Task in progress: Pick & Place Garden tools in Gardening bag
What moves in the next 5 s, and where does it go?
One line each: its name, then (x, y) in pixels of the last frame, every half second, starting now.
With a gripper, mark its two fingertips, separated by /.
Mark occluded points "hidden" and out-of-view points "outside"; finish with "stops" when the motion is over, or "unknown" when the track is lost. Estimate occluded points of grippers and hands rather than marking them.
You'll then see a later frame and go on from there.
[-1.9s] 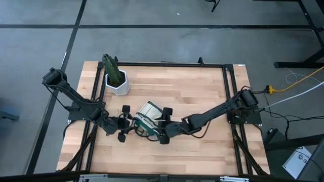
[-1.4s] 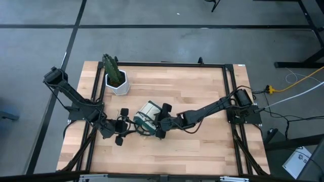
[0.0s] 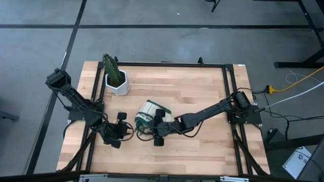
robot's left gripper: (132, 130)/(131, 133) (132, 129)/(131, 133) (132, 129)/(131, 133) (132, 129)/(131, 133) (134, 132)/(133, 136) (132, 137)/(131, 141) (139, 131)/(139, 131) (151, 126)/(151, 126) (151, 125)/(151, 125) (150, 121)/(150, 121) (152, 123)/(152, 123)
robot's right gripper: (148, 132)/(149, 123) (149, 123)/(150, 115) (151, 115)/(151, 114) (148, 112)/(148, 111) (149, 108)/(149, 108) (148, 107)/(148, 107) (146, 107)/(146, 107) (146, 110)/(146, 110) (148, 111)/(148, 111) (147, 118)/(147, 118) (149, 119)/(149, 119)

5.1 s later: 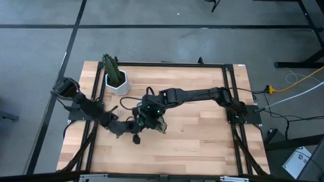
green and white gardening bag: (151, 116) (154, 116) (155, 115) (155, 114) (155, 114) (155, 113) (155, 113) (155, 113) (156, 113) (158, 112) (159, 112)
robot's right gripper: (150, 118)/(150, 118) (154, 118)/(154, 118) (155, 115)/(155, 114) (155, 116)/(157, 111) (160, 111)/(163, 105) (173, 122)/(174, 115) (151, 122)/(152, 115) (146, 119)/(147, 113) (144, 120)/(144, 114) (144, 116)/(144, 115) (147, 109)/(147, 108)

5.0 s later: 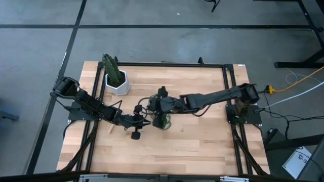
robot's left gripper: (151, 123)/(151, 124) (151, 124)/(151, 125) (150, 127)/(150, 128) (150, 123)/(150, 123) (151, 119)/(151, 119) (151, 119)/(151, 119) (151, 119)/(151, 119) (152, 118)/(152, 119) (152, 115)/(152, 115) (147, 111)/(147, 111) (137, 116)/(137, 116)
robot's right gripper: (147, 109)/(147, 108) (157, 109)/(157, 108) (171, 117)/(171, 117) (174, 115)/(174, 115) (170, 117)/(170, 117) (167, 118)/(167, 118) (167, 113)/(167, 112) (165, 113)/(165, 113) (165, 116)/(165, 109) (170, 116)/(168, 108) (186, 119)/(184, 112)

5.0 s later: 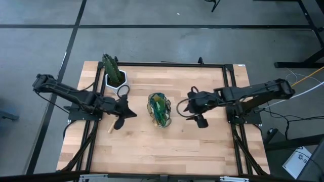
small wooden-handled rake: (115, 122) (115, 122) (115, 122) (115, 122) (115, 122) (115, 123) (114, 123) (114, 123) hidden (140, 125) (146, 129)
robot's left gripper: (137, 116)/(137, 116) (124, 122)/(124, 123) (115, 121)/(117, 123) (112, 120)/(117, 124) (113, 119)/(116, 123) (113, 121)/(115, 123) (113, 121)/(115, 124) (114, 121)/(115, 123) (123, 119)/(124, 120) (139, 128)/(139, 130) (147, 132)/(146, 134)
robot's right gripper: (186, 119)/(184, 112) (186, 120)/(184, 113) (186, 120)/(184, 113) (186, 120)/(184, 113) (186, 120)/(184, 113) (186, 120)/(184, 113) (186, 120)/(184, 113) (186, 120)/(184, 113) (185, 117)/(183, 110) (180, 117)/(179, 110) (175, 125)/(172, 117)

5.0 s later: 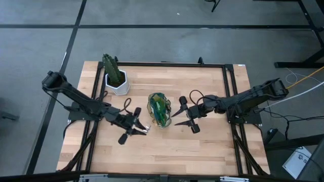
small wooden-handled rake: (146, 129) (158, 138) (162, 138) (163, 137) (164, 134) (164, 128) (164, 123) stops
robot's left gripper: (147, 132)/(146, 134) (158, 140)/(157, 142) (161, 139)/(160, 141) (162, 138)/(161, 140) (161, 134)/(159, 139) (152, 127)/(150, 132) stops
robot's right gripper: (175, 125)/(172, 117) (167, 133)/(163, 126) (168, 145)/(163, 138) (164, 140)/(163, 139) (164, 140)/(164, 139) (165, 139)/(164, 138) (166, 125)/(166, 124) (166, 122)/(166, 121) stops

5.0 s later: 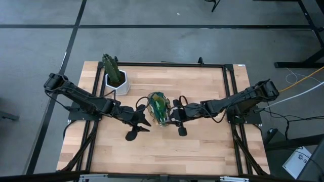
robot's left gripper: (151, 127)/(150, 131) (151, 127)/(150, 131) (151, 126)/(150, 131) (148, 130)/(146, 134) (138, 125)/(136, 129) (135, 119)/(134, 124) (133, 110)/(133, 114) (133, 105)/(132, 109) (133, 103)/(132, 108) stops
robot's right gripper: (165, 123)/(165, 120) (170, 124)/(169, 116) (176, 122)/(175, 113) (181, 121)/(180, 112) (192, 122)/(189, 113) (196, 123)/(194, 115) (199, 123)/(197, 115) (203, 122)/(201, 113) (204, 121)/(201, 112) (205, 117)/(203, 108) (205, 118)/(203, 109)

